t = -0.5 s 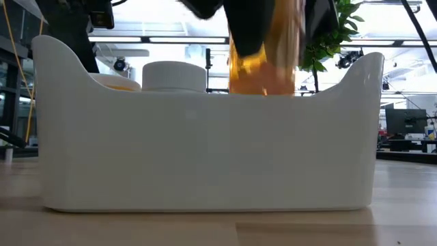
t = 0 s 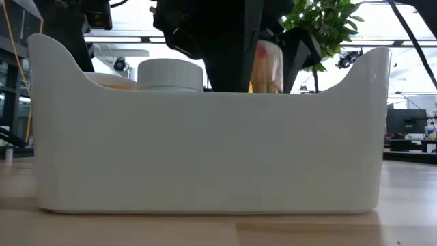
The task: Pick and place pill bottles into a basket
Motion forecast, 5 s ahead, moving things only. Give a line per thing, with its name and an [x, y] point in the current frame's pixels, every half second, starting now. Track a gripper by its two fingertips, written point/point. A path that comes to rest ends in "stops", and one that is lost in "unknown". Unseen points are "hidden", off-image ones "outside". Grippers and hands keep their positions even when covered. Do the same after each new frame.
amber pill bottle with red-printed cap: [258, 120] [256, 129] [254, 138] stops
robot's left gripper: [93, 76]/[90, 65] [88, 78]/[84, 66] [88, 77]/[84, 66] [88, 77]/[84, 66] [91, 76]/[87, 65] [115, 56]/[112, 42] [113, 33]/[109, 13] outside outside outside [92, 4]/outside
robot's right gripper: [236, 119]/[267, 129] [236, 107]/[278, 127] [239, 28]/[277, 74] outside/[249, 23] outside outside outside outside outside outside [315, 5]/[309, 31]

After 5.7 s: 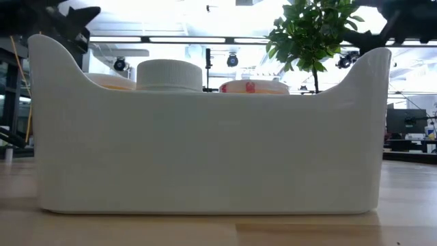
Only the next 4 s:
robot's left gripper: [99, 13]/outside [108, 29]/[93, 9] [108, 34]/[94, 16] [105, 26]/[87, 11] [103, 30]/[83, 16] [107, 43]/[89, 31] [104, 41]/[84, 27] [104, 44]/[84, 30] [104, 44]/[84, 30]
robot's right gripper: [348, 5]/[334, 35] [342, 26]/[332, 52] [342, 23]/[332, 48] [353, 20]/[335, 42] [367, 17]/[340, 41] [358, 33]/[335, 54] [351, 45]/[333, 67] [351, 50]/[334, 72] [351, 51]/[334, 72]

